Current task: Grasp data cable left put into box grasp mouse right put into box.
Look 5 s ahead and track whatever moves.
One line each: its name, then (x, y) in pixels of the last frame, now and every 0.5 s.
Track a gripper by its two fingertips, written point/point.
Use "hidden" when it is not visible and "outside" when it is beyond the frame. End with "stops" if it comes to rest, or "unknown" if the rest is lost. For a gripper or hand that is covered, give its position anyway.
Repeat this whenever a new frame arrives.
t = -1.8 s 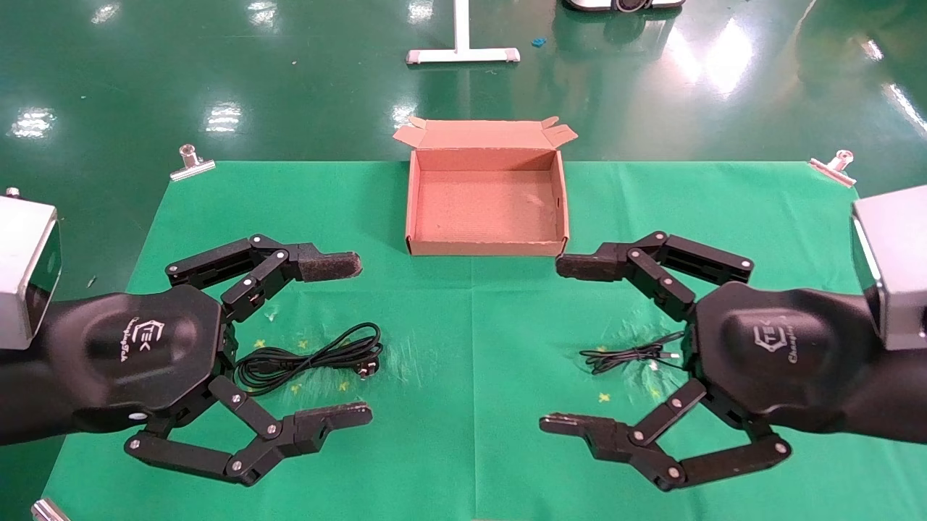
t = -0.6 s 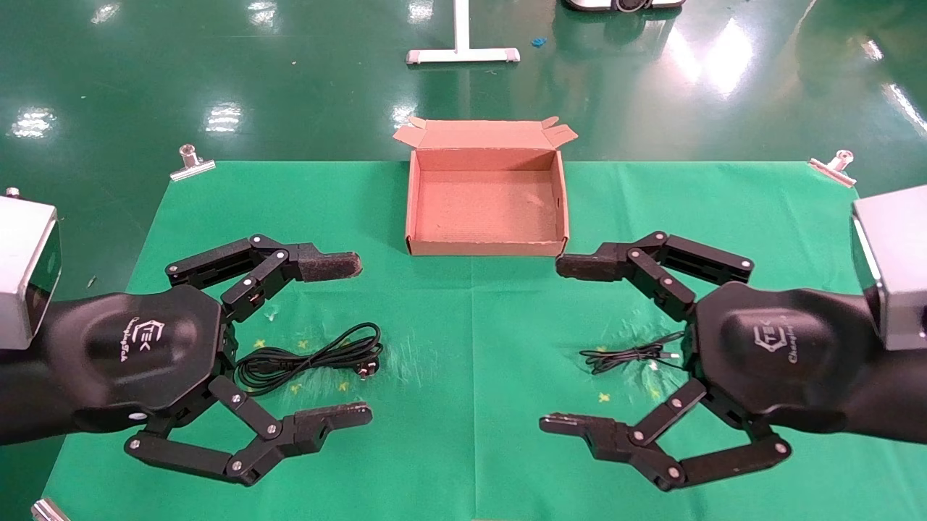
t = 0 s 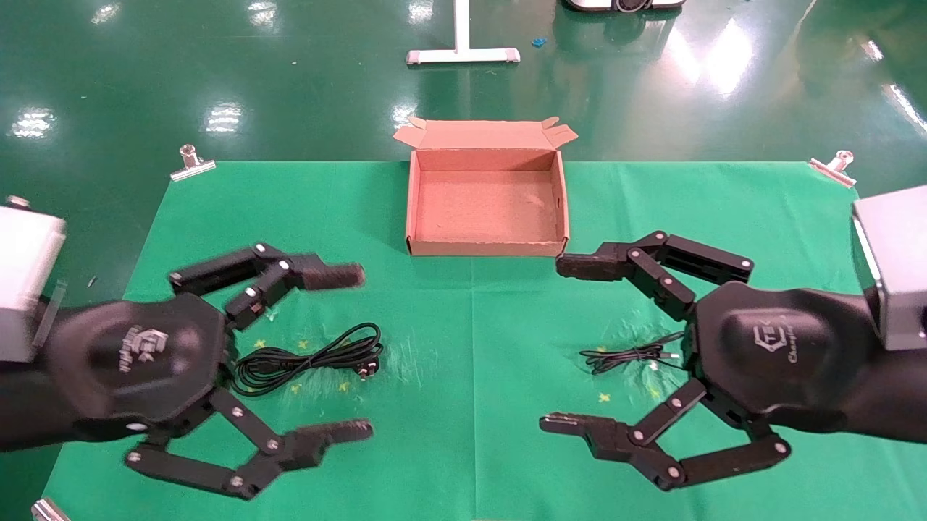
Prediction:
robot's left gripper: (364, 432)/(360, 320) (338, 448)/(335, 374) (311, 383)/(304, 324) (314, 374)/(305, 318) (315, 372)/(305, 317) (315, 372)/(306, 317) (315, 372)/(306, 317) (315, 372)/(306, 317) (316, 368)/(308, 321) (317, 359)/(312, 331) (316, 349)/(314, 340)
robot's right gripper: (568, 401)/(580, 292) (573, 393)/(590, 305) (574, 393)/(591, 303) (584, 383)/(602, 293) (593, 388)/(609, 303) (623, 388)/(638, 323) (615, 373)/(632, 318) (615, 371)/(633, 318) (615, 369)/(632, 319) (613, 361)/(625, 326) (614, 350)/(619, 336)

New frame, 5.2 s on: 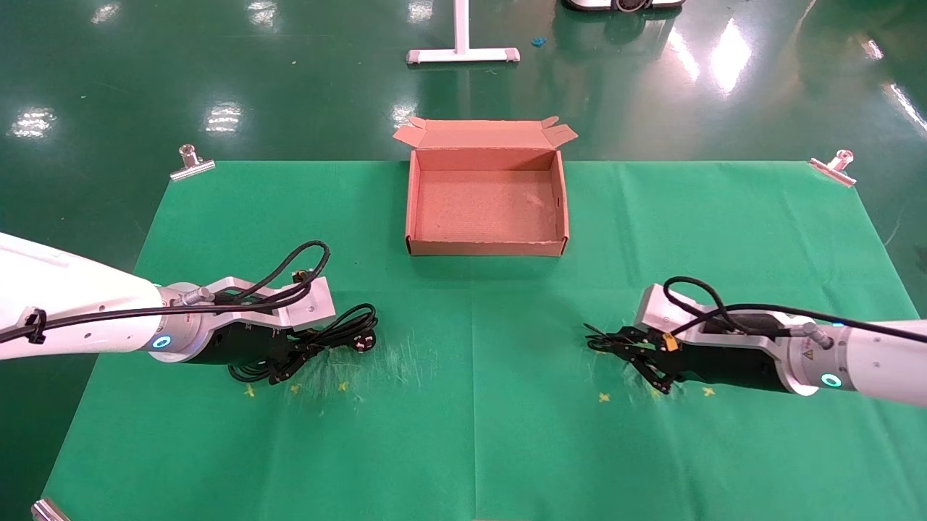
coiled black power cable: (304, 344) (355, 277) (459, 203) (498, 194) (494, 214) stops
black wired mouse: (674, 349) (709, 322) (739, 288) (757, 278) (719, 236) (658, 202) (563, 193) (478, 205) (488, 199) (510, 198) (508, 200)
robot's left gripper: (317, 344)/(316, 336) (363, 273)/(362, 265) (467, 202)/(467, 195) (504, 200)/(504, 192) (498, 182)/(498, 169) (412, 164)/(409, 132) (373, 168)/(364, 115) stops
robot's right gripper: (615, 344)/(618, 336) (637, 275)/(639, 271) (701, 223)/(703, 220) (745, 214)/(747, 210) (742, 183)/(744, 179) (694, 151)/(696, 147) (552, 125)/(553, 121) (450, 126)/(451, 122) (471, 148)/(472, 144) (511, 148)/(512, 145) (510, 150)/(513, 144)

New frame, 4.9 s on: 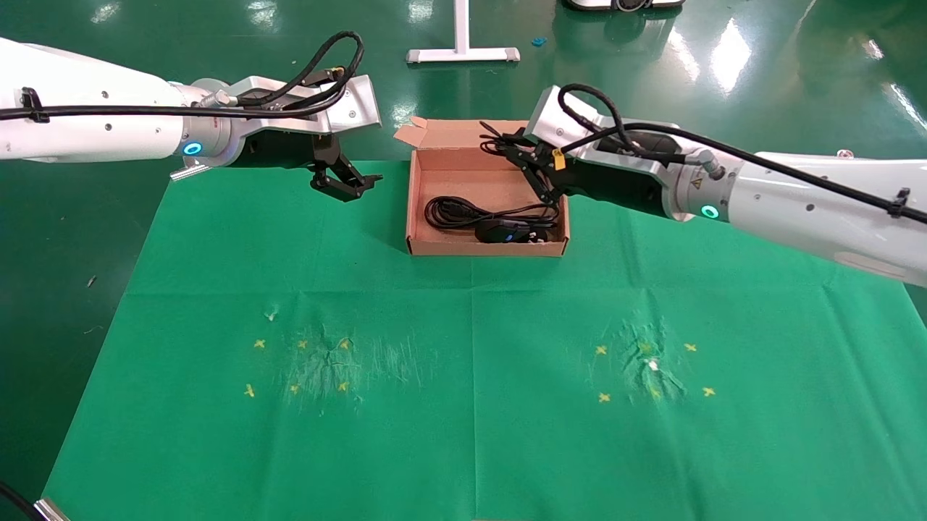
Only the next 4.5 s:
robot's left gripper: (371, 174)/(361, 112) (372, 173)/(361, 112) (372, 173)/(361, 112) (372, 173)/(361, 112) (393, 216)/(379, 157) (425, 275)/(406, 216) (431, 314)/(410, 246) (396, 361)/(381, 267) (346, 414)/(341, 289) (351, 408)/(345, 287)
robot's right gripper: (511, 150)/(514, 145) (507, 159)/(515, 142) (506, 209)/(526, 168) (510, 260)/(538, 198) (525, 313)/(549, 234) (557, 385)/(570, 276) (567, 405)/(576, 287) stops

